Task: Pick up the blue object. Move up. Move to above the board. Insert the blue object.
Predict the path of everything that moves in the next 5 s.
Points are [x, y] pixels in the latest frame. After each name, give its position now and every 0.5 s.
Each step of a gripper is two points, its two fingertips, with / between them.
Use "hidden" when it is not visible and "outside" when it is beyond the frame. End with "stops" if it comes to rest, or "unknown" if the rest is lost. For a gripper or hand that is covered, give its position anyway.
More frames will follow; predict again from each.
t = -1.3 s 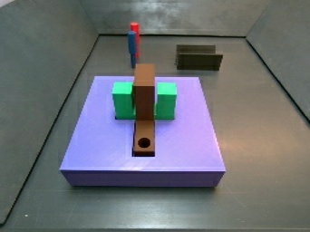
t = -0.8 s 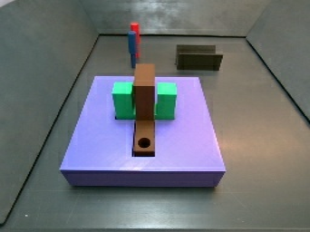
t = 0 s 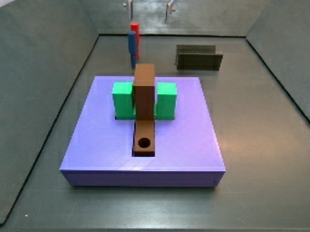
gripper: [166, 21]/[132, 19] [156, 29]/[124, 25] [146, 35]/[115, 31] [146, 44]/[116, 41] [138, 43]/[125, 42] [140, 40]/[126, 39] [141, 39]/[128, 38] [143, 37]/[129, 36] outside outside outside

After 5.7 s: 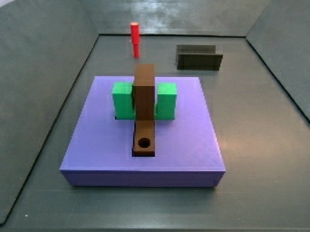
blue hexagonal peg: hidden [146, 5] [151, 51] [150, 73] [149, 95] [148, 112] [147, 113] [146, 113] [144, 114] [143, 118] [146, 124]
gripper: outside outside [168, 40]/[131, 39] [161, 86]/[127, 84] [162, 99]/[131, 96] [162, 108]/[132, 104] [161, 108]/[132, 104] [161, 108]/[132, 104] [160, 109]/[131, 104] [155, 112]/[126, 107] [162, 125]/[135, 120]

